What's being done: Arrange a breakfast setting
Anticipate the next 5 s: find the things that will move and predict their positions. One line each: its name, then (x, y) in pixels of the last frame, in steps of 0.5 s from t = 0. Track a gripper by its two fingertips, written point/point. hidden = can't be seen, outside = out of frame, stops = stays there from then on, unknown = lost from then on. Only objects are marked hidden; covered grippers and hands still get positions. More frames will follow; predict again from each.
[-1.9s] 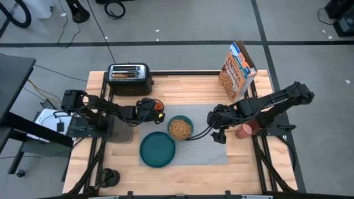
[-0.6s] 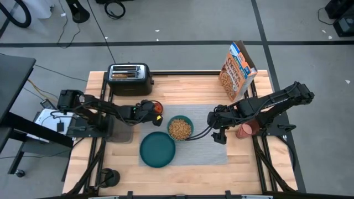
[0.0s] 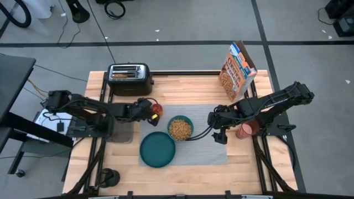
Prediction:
robot's left gripper: (150, 109)/(160, 115) (145, 97)/(154, 103) (124, 76)/(132, 86) (115, 72)/(120, 85) (118, 65)/(121, 78) (118, 66)/(121, 77) (118, 71)/(120, 76) (117, 75)/(119, 81) (117, 74)/(118, 78) stops
robot's right gripper: (212, 136)/(213, 122) (211, 136)/(213, 121) (210, 136)/(212, 122) (214, 149)/(215, 134) (211, 142)/(212, 128) stops

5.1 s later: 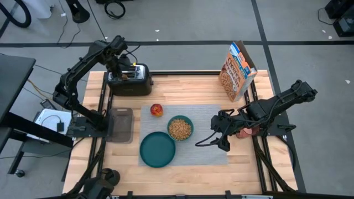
slice of toast: (120, 77) (120, 77) (120, 77) (120, 77) (124, 86) (128, 94) (140, 121) (156, 153) stops
robot's left gripper: (118, 74)/(119, 77) (121, 73)/(121, 76) (120, 75)/(121, 78) (119, 76)/(120, 77) (120, 74)/(120, 75) (121, 69)/(121, 70) (141, 124)/(141, 125) (152, 152)/(152, 153) (154, 148)/(155, 149) (150, 145)/(152, 150) (153, 140)/(154, 146)
robot's right gripper: (210, 143)/(211, 130) (210, 143)/(211, 130) (210, 144)/(211, 130) (210, 144)/(211, 131) (212, 136)/(213, 123) (212, 134)/(213, 121) (210, 138)/(210, 124) (208, 163)/(206, 147) (204, 159)/(202, 144) (216, 142)/(217, 127) (238, 135)/(246, 125)

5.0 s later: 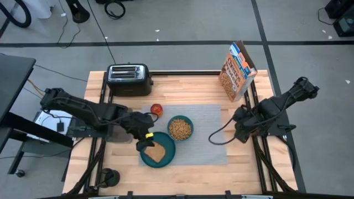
robot's left gripper: (153, 140)/(154, 146) (164, 135)/(164, 140) (163, 125)/(162, 131) (153, 118)/(152, 124) (144, 120)/(144, 125) (140, 130)/(139, 134) (139, 120)/(137, 125) (139, 120)/(137, 124) (139, 118)/(137, 123) (141, 118)/(137, 129) (123, 171)/(123, 177)
robot's right gripper: (238, 135)/(246, 125) (241, 133)/(247, 126) (242, 133)/(244, 131) (239, 129)/(240, 129) (220, 112)/(220, 112) (211, 109)/(211, 109) (208, 110)/(208, 110) (207, 111)/(207, 110) (209, 113)/(207, 108) (207, 116)/(204, 107) (200, 120)/(199, 109)

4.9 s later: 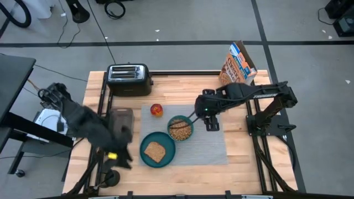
robot's left gripper: (132, 163)/(131, 169) (99, 186)/(103, 196) (90, 196)/outside (88, 187)/(87, 196) (91, 184)/(87, 194) (91, 184)/(86, 193) (105, 185)/(105, 194) (94, 183)/(96, 191) (91, 180)/(93, 188) (93, 182)/(94, 188) (93, 186)/(95, 192)
robot's right gripper: (202, 119)/(201, 109) (192, 119)/(192, 108) (194, 122)/(193, 111) (196, 123)/(195, 111) (197, 121)/(196, 110) (197, 121)/(197, 110) (197, 121)/(197, 110) (198, 123)/(197, 112) (201, 124)/(199, 113) stops

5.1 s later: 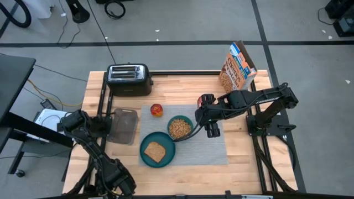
robot's left gripper: (93, 186)/(95, 192) (93, 188)/(93, 188) (95, 186)/(95, 187) (99, 188)/(99, 188) (104, 183)/(105, 184) (105, 180)/(106, 181) (100, 181)/(101, 186) (103, 176)/(103, 194) (104, 171)/(105, 188) (115, 164)/(116, 179) (120, 159)/(124, 174)

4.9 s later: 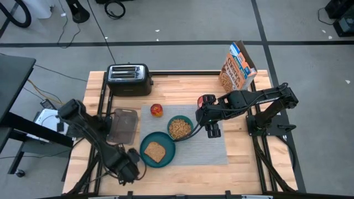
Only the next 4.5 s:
black mesh utensil holder: hidden hidden hidden hidden hidden hidden (167, 93) (164, 90) (163, 86) (173, 82)
robot's left gripper: (120, 158)/(124, 173) (118, 156)/(122, 171) (112, 150)/(114, 164) (110, 151)/(113, 165) (107, 157)/(111, 170) (136, 161)/(146, 165) (169, 103)/(167, 103) (166, 93)/(161, 95) (166, 88)/(163, 92) (167, 86)/(164, 92)
robot's right gripper: (202, 125)/(201, 114) (201, 125)/(200, 113) (201, 125)/(200, 113) (201, 124)/(200, 113) (200, 125)/(199, 114) (203, 139)/(201, 127) (188, 122)/(193, 109) (175, 99)/(180, 88) (171, 84)/(173, 79) (176, 78)/(176, 77)

